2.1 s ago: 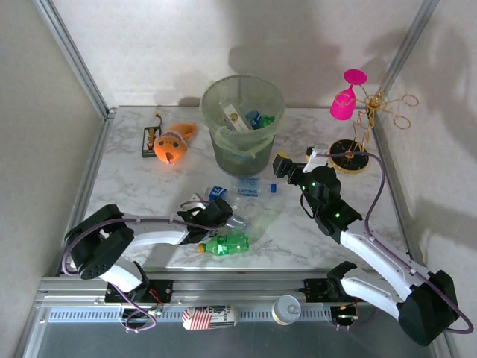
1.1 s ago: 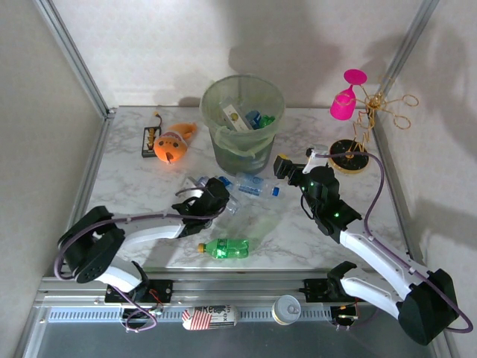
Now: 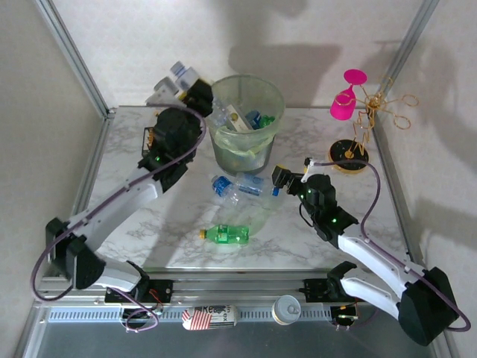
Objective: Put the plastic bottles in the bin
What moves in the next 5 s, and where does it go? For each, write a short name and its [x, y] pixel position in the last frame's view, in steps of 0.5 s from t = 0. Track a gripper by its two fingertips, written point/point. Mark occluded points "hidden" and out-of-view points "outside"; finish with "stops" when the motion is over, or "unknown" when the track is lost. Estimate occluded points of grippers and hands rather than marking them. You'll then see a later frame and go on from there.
clear bottle with white cap: [201, 95] [241, 86] [250, 113] [249, 114] [248, 114] stops
clear bottle with blue cap: [256, 186] [256, 186] [256, 186] [256, 186] [256, 186] [256, 186] [256, 186] [253, 188] [251, 190] [250, 189] [246, 182]
clear bottle with dark blue label: [230, 192] [230, 192] [230, 192] [230, 192] [230, 192] [230, 192] [230, 192] [228, 195] [225, 197] stops
robot's left gripper: [192, 87]/[200, 79] [236, 79]/[246, 74] [236, 91]/[258, 81] [227, 89]/[250, 79] [201, 121]/[224, 113] [183, 175]/[200, 161] [178, 186]/[191, 170] [172, 190]/[184, 173] stops
robot's right gripper: [279, 166]/[304, 169] [289, 174]/[312, 178] [290, 175]/[314, 179] [284, 178]/[307, 182] [272, 185]/[294, 186] [258, 187]/[281, 179] [246, 181]/[266, 170] [241, 190]/[261, 178] [242, 199]/[260, 189] [245, 195]/[257, 189] [242, 187]/[253, 181]

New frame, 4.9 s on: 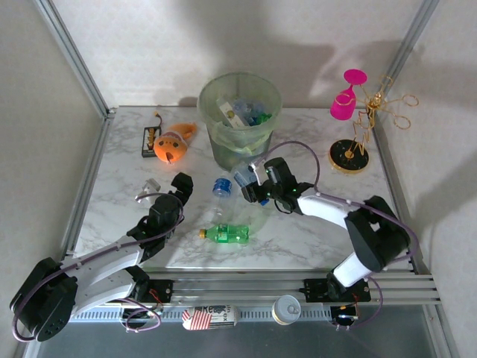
clear bottle with blue cap: [249, 182] [234, 171] [230, 120] [245, 96] [255, 92] [259, 96] stops
clear bottle with dark blue label: [221, 198] [222, 198] [223, 198] [222, 198] [222, 198] [222, 198] [222, 198] [222, 197] [222, 197] [216, 191] [199, 151]
robot's left gripper: [172, 192]/[183, 174] [170, 192]/[181, 174] [165, 193]/[175, 176] [163, 195]/[174, 177] [165, 194]/[180, 179] [179, 188]/[197, 175] [197, 191]/[219, 181] [211, 195]/[235, 189] [217, 198]/[232, 195] [213, 196]/[227, 193] [188, 159]/[201, 153]
robot's right gripper: [244, 190]/[255, 183] [228, 186]/[237, 178] [222, 121]/[235, 112] [245, 90]/[260, 87] [242, 90]/[267, 86] [251, 90]/[282, 85] [269, 124]/[298, 121] [274, 150]/[301, 149] [276, 150]/[303, 150] [276, 151]/[302, 151] [272, 156]/[296, 155]

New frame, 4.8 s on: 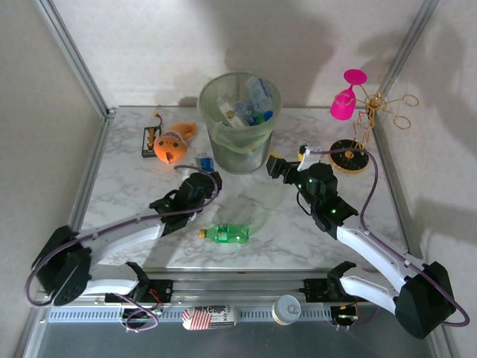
clear bottle with dark blue label: [206, 176] [188, 114] [211, 101] [229, 92] [230, 99] [229, 103] stops
green bottle with yellow cap: [226, 234] [226, 234] [226, 234] [226, 234] [226, 234] [226, 234] [226, 234] [225, 234] [225, 234] [219, 216] [212, 160]
robot's left gripper: [200, 178]/[214, 174] [183, 114]/[198, 109] [216, 85]/[231, 83] [219, 95]/[239, 93] [215, 94]/[242, 91] [190, 114]/[216, 109] [152, 167]/[175, 154] [140, 188]/[156, 170] [139, 189]/[154, 170] stops
robot's right gripper: [273, 154]/[298, 154] [270, 159]/[294, 157] [273, 163]/[297, 161] [273, 167]/[297, 164] [268, 173]/[292, 168] [236, 198]/[257, 181] [217, 227]/[228, 202] [215, 244]/[219, 219] [216, 241]/[218, 224] [214, 231]/[217, 216] [197, 155]/[207, 141]

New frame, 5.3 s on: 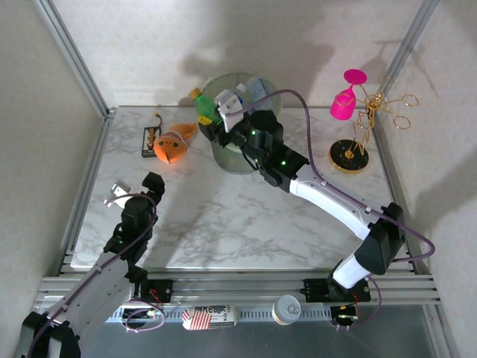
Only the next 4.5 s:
green bottle with yellow cap: [213, 115] [226, 100] [222, 105] [221, 109] [221, 109] [222, 106] [221, 111] stops
robot's left gripper: [137, 192]/[151, 174] [136, 195]/[149, 177] [136, 197]/[148, 178] [136, 198]/[150, 179] [138, 195]/[151, 177] [137, 195]/[151, 176] [125, 192]/[141, 172] [122, 186]/[144, 169] [121, 183]/[146, 170] [126, 179]/[150, 169]
robot's right gripper: [201, 117]/[216, 104] [216, 101]/[230, 92] [211, 108]/[225, 98] [208, 108]/[232, 91] [210, 102]/[232, 90] [213, 103]/[237, 92] [249, 124]/[280, 114] [310, 166]/[338, 170] [325, 170]/[351, 177] [327, 170]/[353, 177]

